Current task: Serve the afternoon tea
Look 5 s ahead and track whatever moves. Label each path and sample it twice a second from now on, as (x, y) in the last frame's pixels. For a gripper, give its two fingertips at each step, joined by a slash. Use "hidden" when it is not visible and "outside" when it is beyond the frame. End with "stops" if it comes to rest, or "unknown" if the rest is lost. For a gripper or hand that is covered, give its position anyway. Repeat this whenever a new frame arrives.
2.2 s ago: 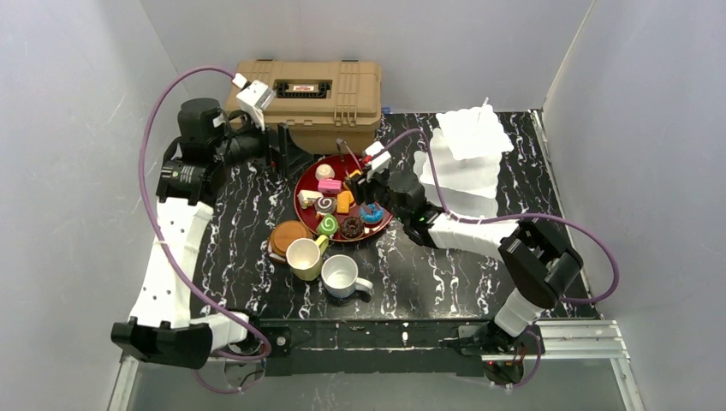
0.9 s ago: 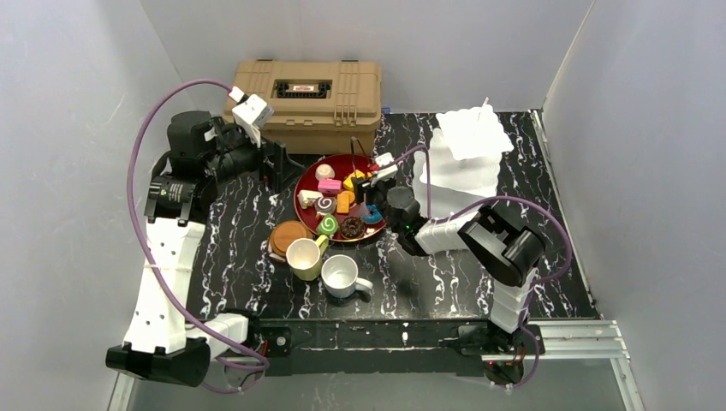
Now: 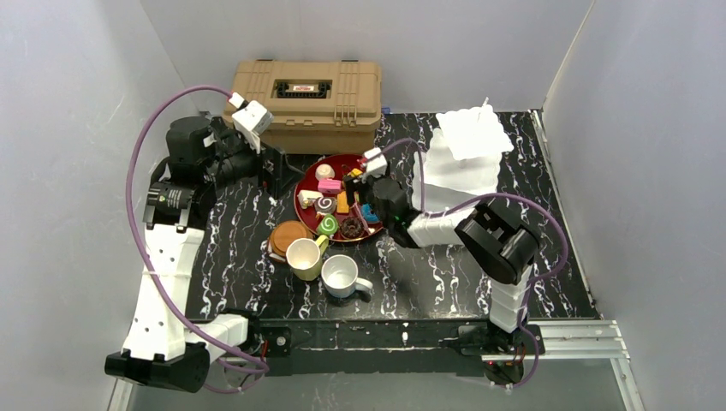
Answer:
pink-tipped metal tongs: (363, 201) (364, 202) (366, 202) (366, 200) (365, 184) (342, 167) (337, 164) (338, 165) (315, 175) (313, 186) (304, 209)
robot's left gripper: (280, 153)/(305, 174) (278, 156)/(304, 176) (277, 157)/(303, 177) (275, 160)/(301, 180) (273, 163)/(299, 185) (280, 175)/(304, 195) (298, 201)/(310, 234) (309, 192)/(307, 225) (312, 201)/(310, 211) (306, 215)/(306, 217) (274, 229)/(275, 231)
robot's right gripper: (345, 180)/(368, 170) (354, 176)/(368, 170) (358, 187)/(371, 180) (360, 180)/(362, 179) (364, 186)/(364, 186) (350, 133)/(350, 133) (340, 135)/(340, 135) (341, 134)/(341, 134) (315, 144)/(315, 144) (310, 170)/(332, 147) (354, 209)/(374, 165)

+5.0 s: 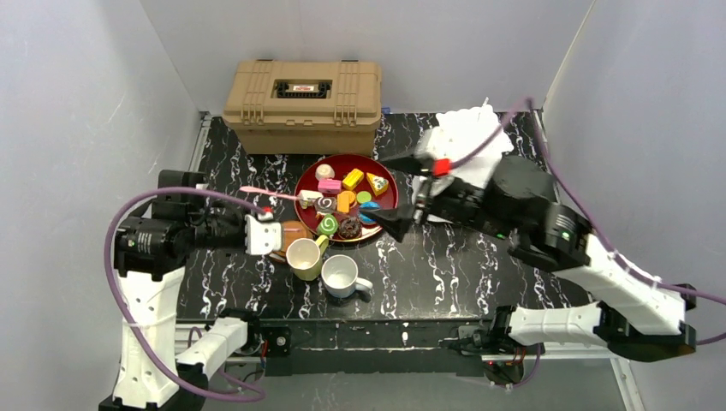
pink-tipped metal tongs: (304, 209) (296, 229) (297, 235) (296, 231) (295, 225) (294, 225) (296, 230) (296, 277) (277, 305) (281, 305) (290, 306)
robot's left gripper: (275, 229)/(275, 231) (266, 241)/(266, 243) (267, 247)/(267, 249) (268, 248)/(268, 250) (266, 241)/(266, 243) (265, 234)/(265, 237) (278, 243)/(278, 246) (291, 255)/(291, 257) (289, 268)/(289, 272) (284, 244)/(286, 251) (281, 239)/(285, 250)
robot's right gripper: (355, 208)/(375, 164) (309, 242)/(315, 198) (303, 219)/(316, 176) (293, 255)/(298, 210) (301, 265)/(308, 224) (296, 243)/(309, 204) (296, 248)/(306, 208) (298, 246)/(306, 207) (310, 287)/(318, 250) (306, 326)/(313, 302) (308, 309)/(308, 309)

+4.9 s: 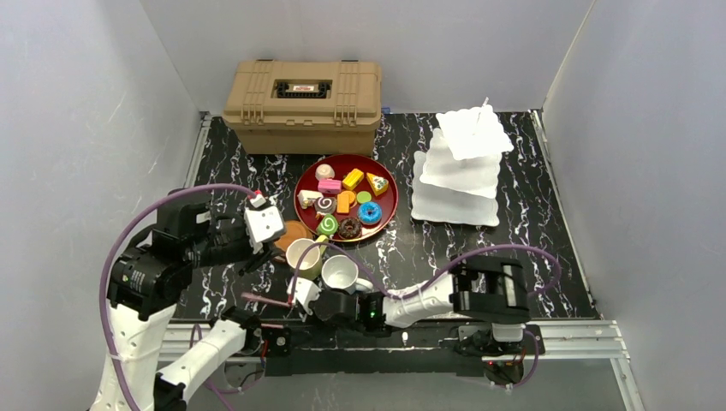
pink-tipped metal tongs: (289, 310) (297, 280) (314, 254) (313, 252) (311, 260) (309, 258) (316, 261) stops
robot's left gripper: (281, 239)/(285, 249) (282, 250)/(284, 270) (282, 233)/(285, 260) (288, 238)/(287, 262) (287, 244)/(286, 265) (291, 244)/(291, 246) (302, 251)/(302, 253) stops
robot's right gripper: (306, 310)/(306, 310) (319, 266)/(319, 266) (341, 241)/(341, 241) (340, 236)/(340, 236) (337, 242)/(337, 242) (331, 258)/(333, 227) (327, 267)/(323, 229) (340, 279)/(333, 241) (343, 272)/(340, 232) (346, 268)/(348, 231) (336, 259)/(337, 228)

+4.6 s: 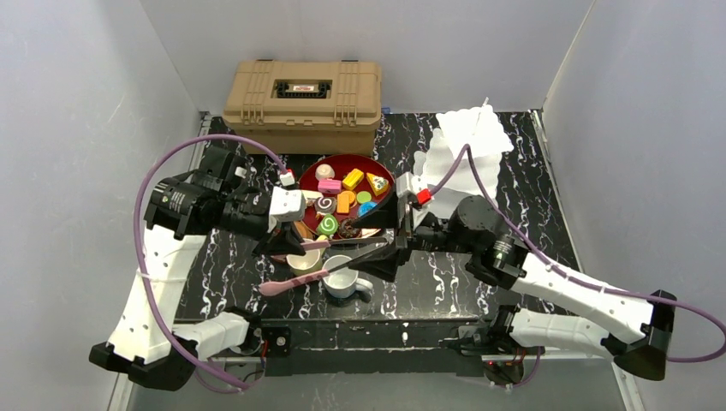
pink-tipped metal tongs: (320, 258) (319, 256) (318, 257) (316, 256) (319, 254) (336, 249) (360, 230) (380, 219) (383, 219) (381, 222) (387, 229)
robot's left gripper: (307, 250)/(307, 252) (307, 248)/(306, 250) (306, 249)/(306, 251) (303, 249)/(303, 251) (303, 247)/(303, 253) (293, 219)/(299, 255) (284, 200)/(298, 234) stops
robot's right gripper: (347, 262)/(350, 225) (336, 257)/(336, 228) (334, 260)/(335, 223) (336, 267)/(334, 239) (335, 270)/(333, 248) (344, 268)/(347, 249) (364, 247)/(375, 232) (384, 229)/(397, 217) (386, 228)/(399, 217) (387, 230)/(400, 218) (384, 235)/(406, 218)

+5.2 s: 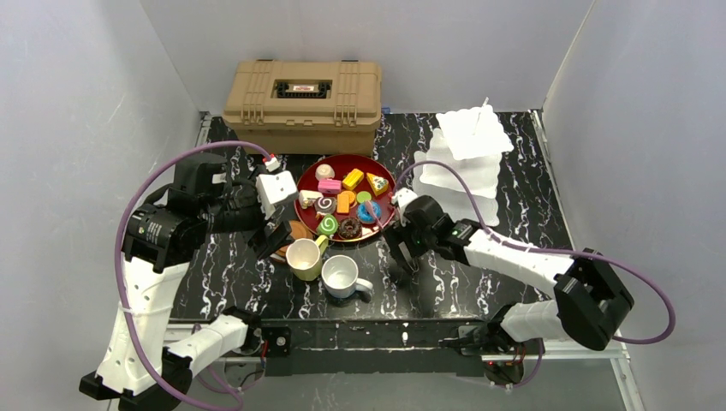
pink-tipped metal tongs: (390, 233) (393, 233) (396, 233) (399, 233) (398, 233) (402, 229) (398, 218) (391, 204) (389, 198) stops
robot's right gripper: (392, 253)/(416, 237) (383, 248)/(408, 234) (385, 249)/(410, 235) (390, 235)/(418, 225) (383, 242)/(408, 238) (398, 239)/(411, 236) (390, 215)/(404, 208) (385, 216)/(401, 208) (383, 209)/(400, 201) (387, 199)/(404, 192) (385, 203)/(401, 195)

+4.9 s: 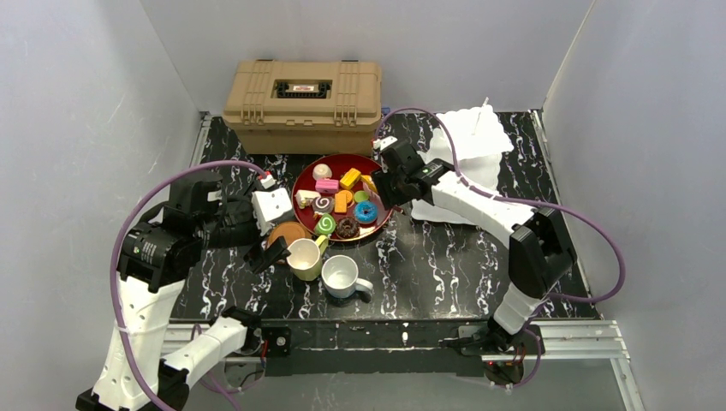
pink-tipped metal tongs: (386, 196) (387, 195) (388, 190) (388, 184) (391, 175) (424, 168) (458, 163) (470, 171) (468, 185) (461, 196) (456, 210)
yellow triangular cake slice: (370, 184) (370, 183) (369, 174) (369, 164) (370, 151) (405, 139) (441, 128) (456, 138) (456, 156) (449, 167) (443, 183)
robot's right gripper: (384, 202)/(401, 194) (388, 203)/(405, 195) (386, 208)/(399, 202) (387, 206)/(396, 201) (393, 181)/(403, 176) (415, 156)/(428, 152) (457, 168)/(471, 164) (474, 184)/(490, 180) (471, 202)/(486, 198) (463, 208)/(477, 204) (450, 211)/(463, 207)

